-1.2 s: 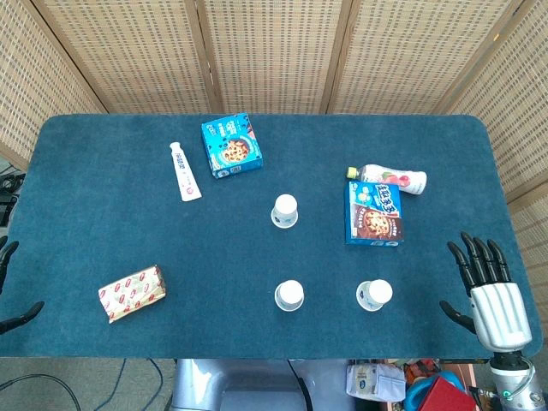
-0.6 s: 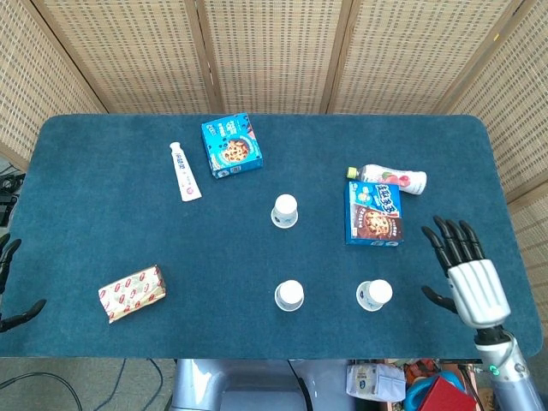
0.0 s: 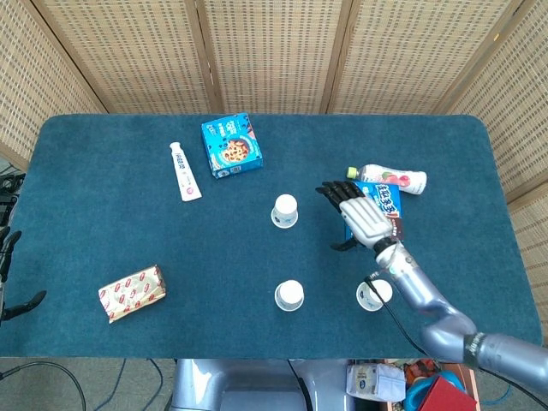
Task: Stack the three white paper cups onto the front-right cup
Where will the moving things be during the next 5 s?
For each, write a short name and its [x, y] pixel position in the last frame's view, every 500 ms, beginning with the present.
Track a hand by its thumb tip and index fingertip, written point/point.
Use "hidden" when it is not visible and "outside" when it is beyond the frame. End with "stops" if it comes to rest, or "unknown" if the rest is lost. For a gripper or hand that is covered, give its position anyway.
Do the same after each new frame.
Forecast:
white paper cup: [284, 211] [284, 211] [285, 210] [284, 210] [280, 216] [310, 244] [359, 274] [386, 286] [384, 291] [383, 293] [377, 294]
left robot hand: [45, 292]/[20, 232] [39, 285]/[11, 226] [37, 283]/[8, 224] [37, 283]/[9, 224] [41, 285]/[16, 226] [45, 289]/[20, 229] [46, 293]/[22, 232] stops
right robot hand: [331, 246]/[316, 189] [294, 236]/[280, 189] [287, 225]/[277, 189] [285, 220]/[280, 190] [284, 226]/[276, 199] [316, 256]/[304, 228] [367, 287]/[353, 259] [394, 300]/[380, 271] [391, 304]/[378, 276] [391, 306]/[375, 277] [389, 317]/[366, 272]

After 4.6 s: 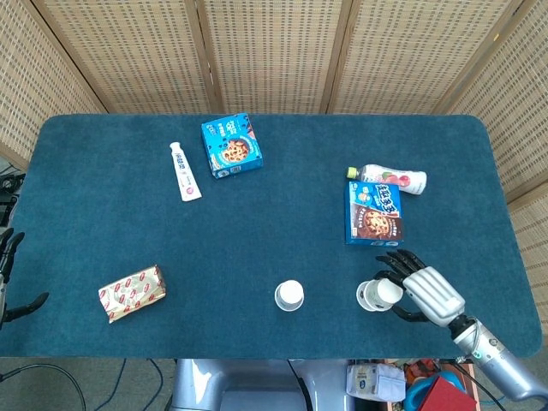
white paper cup: [289, 295] [289, 295] [289, 295] [289, 295] [288, 294] [287, 293] [310, 283] [361, 279] [389, 285] [387, 291] [379, 293]
right robot hand: [391, 307]/[374, 277] [389, 319]/[364, 271] [332, 318]/[303, 273] [301, 313]/[271, 271] [295, 305]/[272, 273] [294, 303]/[277, 278] [317, 295]/[302, 269] [369, 293]/[355, 264] [396, 298]/[383, 270] [401, 307]/[385, 272] [409, 311]/[389, 259]

